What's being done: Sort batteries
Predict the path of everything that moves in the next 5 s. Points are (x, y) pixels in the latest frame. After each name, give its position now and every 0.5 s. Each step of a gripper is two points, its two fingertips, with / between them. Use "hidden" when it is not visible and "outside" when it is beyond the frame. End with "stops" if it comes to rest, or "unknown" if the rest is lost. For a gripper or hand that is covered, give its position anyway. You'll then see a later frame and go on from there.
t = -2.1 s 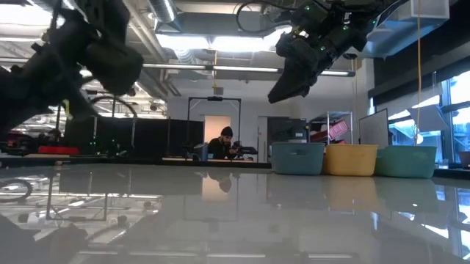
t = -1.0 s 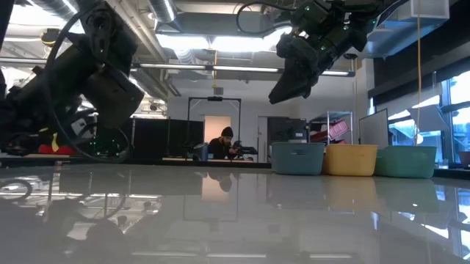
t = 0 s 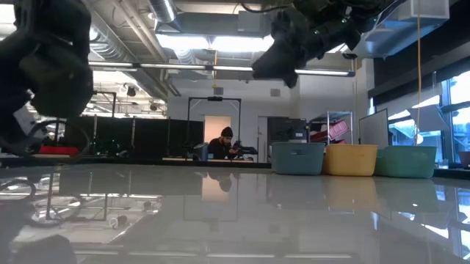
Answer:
robot's left gripper: outside outside outside outside (34, 138)/(34, 138) outside outside outside outside (44, 155)/(44, 155) outside

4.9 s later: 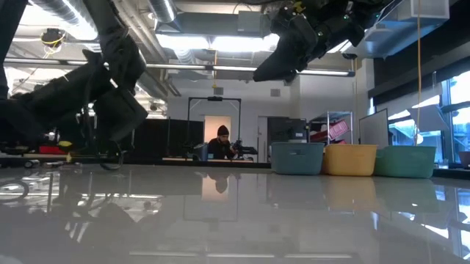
black and copper battery: (53, 165) (53, 165) (54, 166) (73, 165) (79, 165) stops
robot's left gripper: outside outside outside (78, 159)/(78, 159) (118, 110)/(118, 110) (109, 86)/(117, 85) (77, 99)/(91, 99) (61, 130)/(68, 131) (53, 146)/(54, 150) (55, 151)/(53, 156) (51, 153)/(55, 156)
robot's right gripper: (255, 75)/(255, 80) (258, 78)/(257, 83) (256, 76)/(256, 81) (256, 76)/(255, 81) (234, 65)/(235, 72) (143, 99)/(147, 105) (152, 114)/(157, 118) (191, 85)/(195, 91) (186, 75)/(189, 81) (195, 82)/(198, 88) (201, 86)/(203, 93)

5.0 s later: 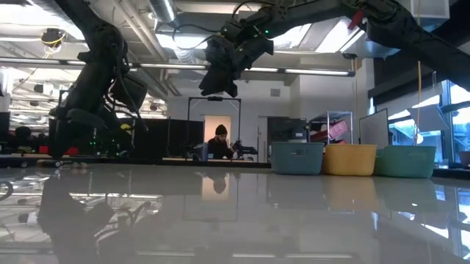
black and copper battery: (80, 165) (80, 165) (80, 165) (80, 165) (88, 165) (120, 165) (128, 165) (128, 165) (128, 165) (138, 155) (191, 107)
robot's left gripper: (51, 153)/(55, 156) (59, 157)/(64, 159) (55, 159)/(58, 161) (68, 157)/(79, 160) (77, 162)/(91, 165) (93, 167)/(104, 168) (116, 155)/(123, 155) (131, 154)/(132, 156) (123, 172)/(123, 173) (128, 166)/(128, 166) (192, 108)/(192, 108)
robot's right gripper: (201, 86)/(203, 93) (205, 89)/(207, 95) (205, 89)/(207, 95) (207, 90)/(208, 96) (208, 91)/(210, 97) (226, 99)/(227, 106) (239, 76)/(240, 83) (259, 59)/(259, 66) (272, 59)/(272, 67) (280, 55)/(280, 63) (299, 46)/(295, 56)

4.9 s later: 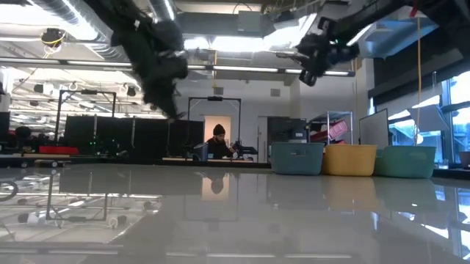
black and copper battery: (177, 117) (246, 66) (266, 54) (269, 50) (272, 55) (273, 63) stops
robot's left gripper: (173, 121)/(173, 121) (251, 66)/(251, 65) (270, 63)/(270, 61) (269, 57)/(269, 55) (274, 60)/(275, 59) (275, 60)/(276, 59) (275, 65)/(275, 64) (275, 64)/(276, 63) (274, 68)/(275, 66) stops
robot's right gripper: (295, 47)/(292, 56) (315, 38)/(309, 49) (284, 91)/(285, 94) (312, 65)/(310, 73) (291, 42)/(286, 51) (280, 39)/(271, 54) (280, 39)/(270, 56) (275, 43)/(266, 60) (268, 51)/(261, 67) (270, 50)/(264, 63) (267, 56)/(264, 64)

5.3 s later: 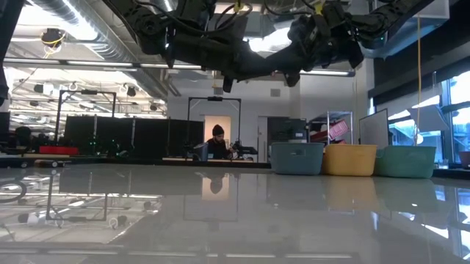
black and copper battery: (274, 67) (295, 94) hidden hidden hidden hidden hidden hidden hidden hidden hidden
black and copper battery: (47, 164) (47, 164) (47, 164) (47, 164) (47, 164) (47, 164) (47, 164) (47, 164) hidden hidden (67, 164)
robot's left gripper: (273, 69)/(274, 67) (260, 97)/(266, 89) (250, 108)/(258, 100) (251, 107)/(259, 98) (240, 117)/(248, 110) (145, 128)/(150, 125) (83, 144)/(77, 145) (61, 158)/(48, 158) (38, 166)/(22, 167) (44, 166)/(42, 166) (55, 165)/(54, 165)
robot's right gripper: (266, 61)/(265, 63) (281, 76)/(281, 78) (322, 128)/(323, 129) (333, 150)/(334, 151) (332, 151)/(335, 154) (316, 117)/(318, 121) (311, 108)/(313, 113) stops

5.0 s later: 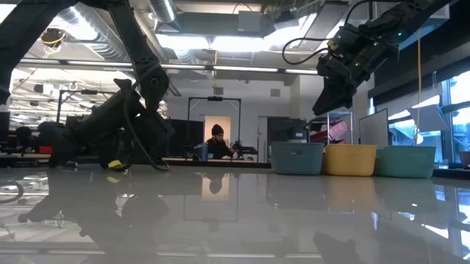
black and copper battery: (67, 164) (59, 164) (59, 164) (60, 164) (60, 164) (77, 163) (130, 147) (235, 109) (296, 104) (311, 101) (318, 95)
robot's left gripper: (55, 165)/(54, 165) (71, 154)/(66, 155) (68, 154)/(55, 156) (61, 161)/(45, 165) (54, 166)/(46, 167) (61, 165)/(59, 165) (129, 152)/(129, 152) (239, 104)/(240, 103) (301, 108)/(301, 107) (311, 101)/(312, 100) (317, 94)/(318, 93)
robot's right gripper: (313, 110)/(315, 114) (310, 108)/(312, 112) (311, 109)/(313, 112) (311, 108)/(313, 112) (310, 107)/(312, 112) (310, 107)/(312, 112) (306, 94)/(306, 101) (306, 91)/(306, 97) (315, 97)/(316, 102) (312, 74)/(309, 82) (307, 68)/(303, 76)

